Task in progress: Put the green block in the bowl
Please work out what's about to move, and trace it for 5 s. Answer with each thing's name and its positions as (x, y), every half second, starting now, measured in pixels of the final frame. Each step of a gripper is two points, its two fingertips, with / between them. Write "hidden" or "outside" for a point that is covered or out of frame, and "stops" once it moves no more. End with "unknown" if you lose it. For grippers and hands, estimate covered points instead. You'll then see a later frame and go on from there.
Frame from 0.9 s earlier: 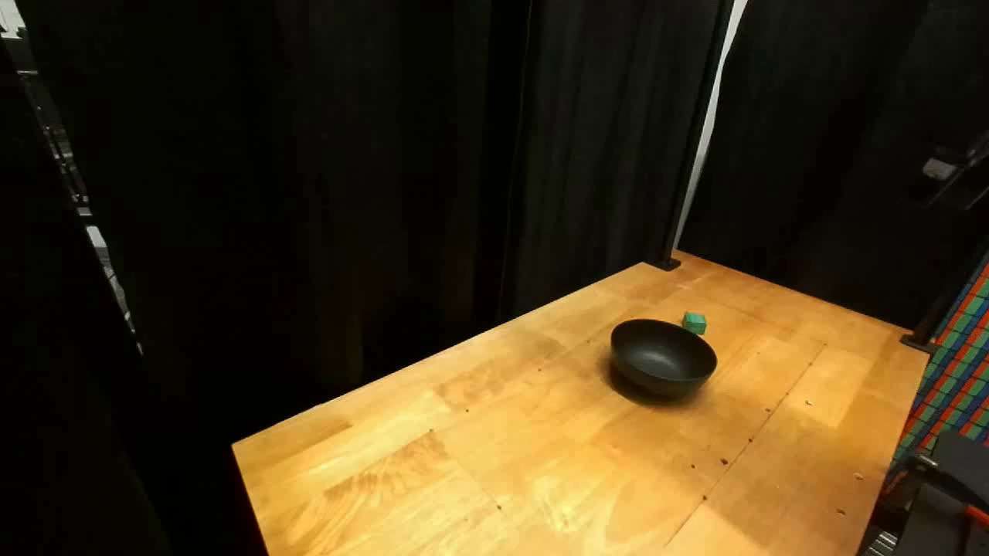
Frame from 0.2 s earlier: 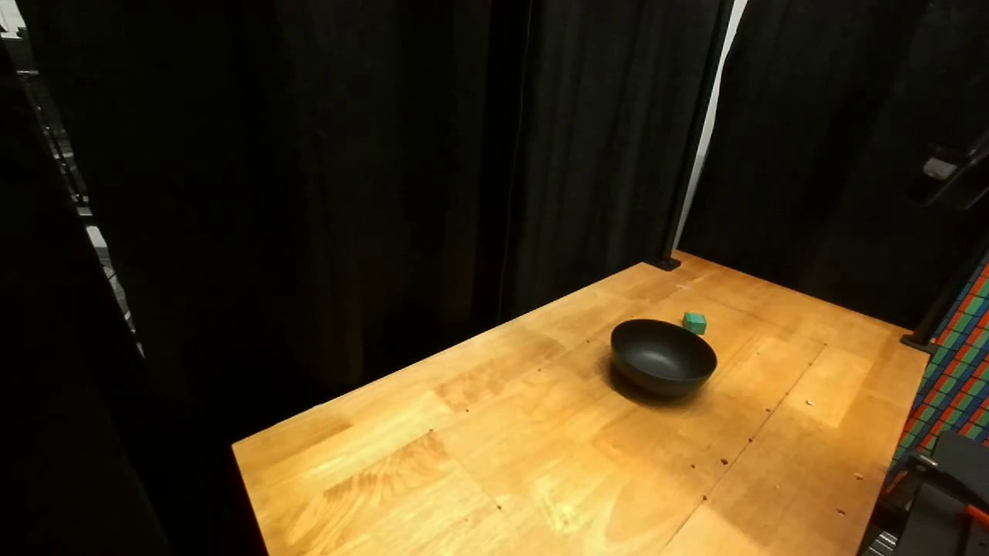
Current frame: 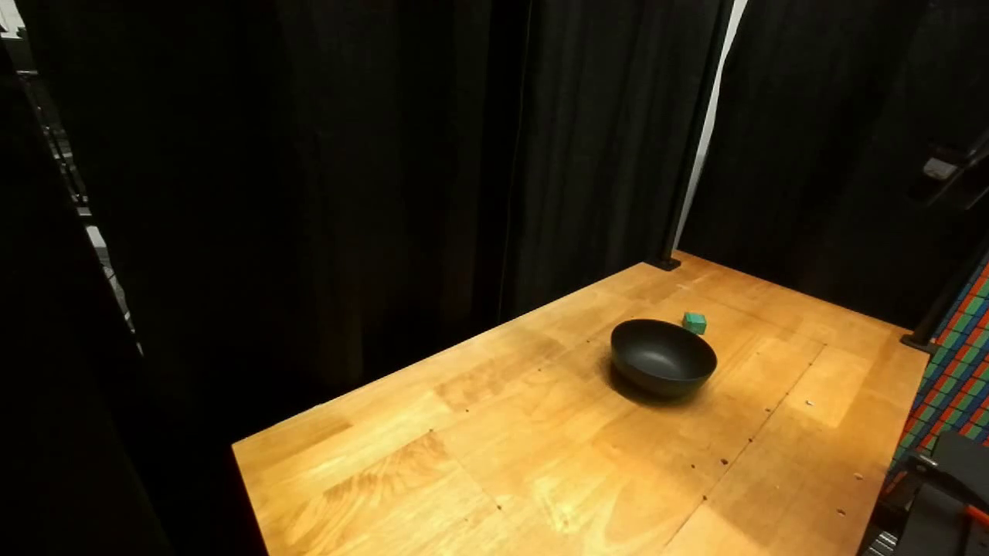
green block: (694, 323) (694, 323) (694, 323) (694, 323) (694, 323) (694, 323) (694, 323) (694, 323) (694, 323) (698, 314) (700, 299)
gripper: (952, 203)/(915, 202) (875, 218)/(824, 220) (804, 243)/(745, 246) (758, 257)/(706, 257) (746, 259)/(696, 259) (747, 260)/(697, 259) (748, 291)/(699, 290) (731, 318)/(685, 314) (722, 329)/(681, 324) (704, 327)/(684, 325) (718, 305)/(697, 302)

